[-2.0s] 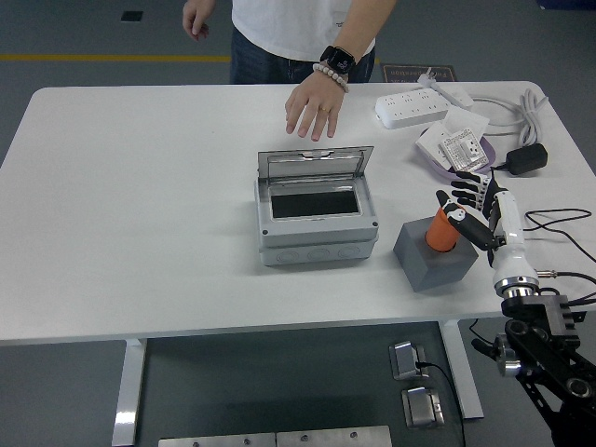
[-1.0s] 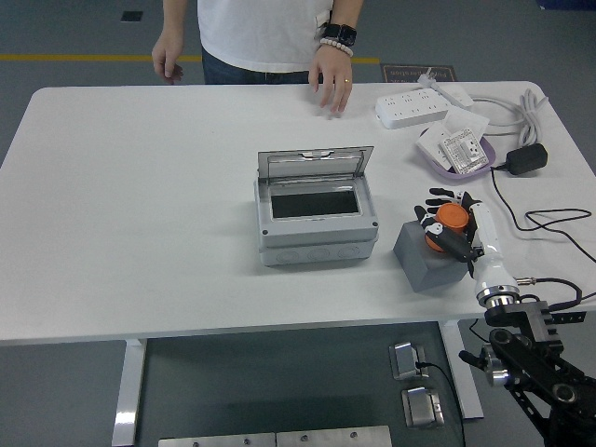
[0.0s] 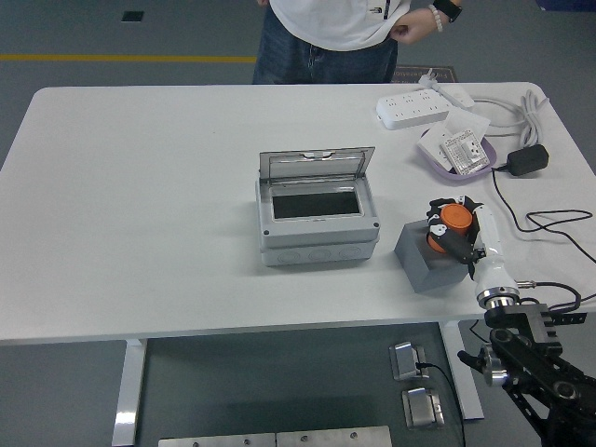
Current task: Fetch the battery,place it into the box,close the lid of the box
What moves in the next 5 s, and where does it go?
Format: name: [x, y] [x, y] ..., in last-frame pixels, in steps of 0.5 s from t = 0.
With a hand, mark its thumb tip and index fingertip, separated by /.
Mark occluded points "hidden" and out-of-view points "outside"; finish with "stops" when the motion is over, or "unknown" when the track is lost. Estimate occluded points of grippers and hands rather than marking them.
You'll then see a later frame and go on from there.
orange cylindrical battery: [450, 228] [448, 225] [448, 212] [449, 196] [438, 177] [411, 180] [373, 184] [344, 188] [330, 190] stops
robot hand: [433, 210]/[431, 204] [430, 206]/[428, 199] [428, 190]/[425, 183] [426, 175]/[423, 168] [408, 164]/[405, 158] [381, 173]/[378, 168] [341, 182]/[337, 176] [313, 189]/[309, 183] [301, 192]/[296, 186] stops
human hand on the left: [266, 4]/[264, 10] [279, 9]/[277, 16] [281, 20]/[277, 30] [281, 19]/[277, 29] [280, 17]/[275, 28] [264, 13]/[259, 24] [222, 19]/[219, 30] [215, 20]/[213, 31] [223, 19]/[220, 29] stops
human hand on the right: [392, 34]/[392, 41] [354, 34]/[355, 46] [339, 38]/[357, 50] [338, 39]/[358, 51] [335, 39]/[356, 51] [322, 36]/[344, 49] [285, 34]/[305, 42] [274, 43]/[294, 52] [277, 47]/[298, 58] [279, 47]/[299, 59] [285, 84]/[295, 111]

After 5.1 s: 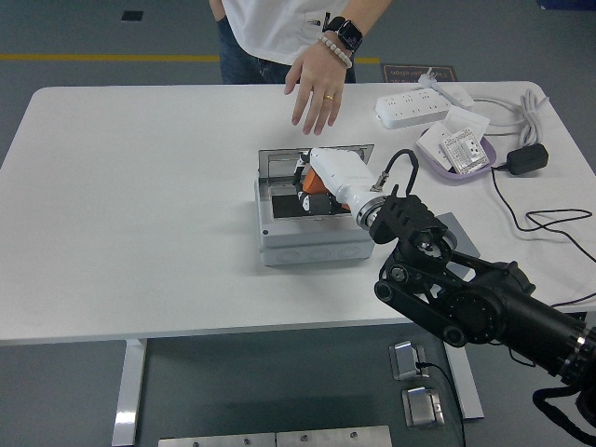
orange cylindrical battery: [329, 187] [336, 194] [338, 193] [341, 191] [337, 191] [315, 197] [295, 218] stops
robot hand: [299, 188]/[294, 183] [285, 186]/[292, 173] [283, 187]/[291, 172] [284, 163]/[293, 146] [310, 128]/[321, 112] [313, 119]/[325, 106] [308, 123]/[321, 110] [309, 119]/[325, 108] [299, 122]/[324, 113] [300, 148]/[325, 139] [310, 167]/[332, 159]
human hand on the left: [223, 14]/[222, 24] [224, 13]/[222, 23] [224, 13]/[222, 23] [230, 10]/[227, 19] [240, 4]/[237, 12] outside [253, 4]/[250, 12] [251, 8]/[248, 17] [256, 8]/[253, 18] [261, 8]/[257, 19] [263, 8]/[259, 19]
human hand on the right: [286, 93]/[294, 124] [298, 132]/[305, 150] [298, 132]/[305, 149] [325, 140]/[336, 152] [345, 203]/[375, 230] [344, 194]/[359, 227] [378, 159]/[390, 183] [296, 141]/[303, 159] [299, 148]/[298, 165] [298, 146]/[299, 165] [297, 142]/[298, 163]

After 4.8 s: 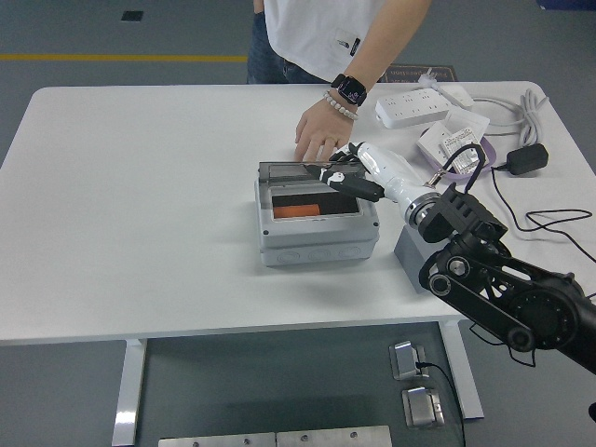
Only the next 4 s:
transparent hinged lid: [313, 170] [314, 170] [314, 175] [315, 186] [317, 197] [317, 197] [316, 194] [380, 75] [365, 45]
light grey box cover: [317, 206] [317, 206] [317, 206] [317, 206] [317, 206] [317, 206] [318, 201] [374, 86] [360, 55]
robot hand: [306, 168]/[330, 159] [316, 166]/[336, 157] [315, 176]/[335, 167] [317, 183]/[336, 175] [332, 170]/[350, 165] [415, 119]/[419, 122] [560, 80]/[540, 88] [584, 85]/[549, 94] [594, 89]/[553, 98]
human hand on the left: [263, 8]/[259, 19] [263, 8]/[259, 19] [263, 8]/[259, 19] [263, 8]/[260, 19] [264, 6]/[261, 16] [223, 35]/[232, 47] [282, 153]/[252, 196] [319, 119]/[322, 132] [308, 206]/[306, 232]
human hand on the right: [297, 142]/[298, 163] [296, 142]/[298, 163] [296, 143]/[297, 165] [295, 143]/[297, 166] [294, 137]/[294, 166] [358, 169]/[383, 201] [350, 169]/[374, 197] [394, 46]/[400, 61] [382, 20]/[387, 35]

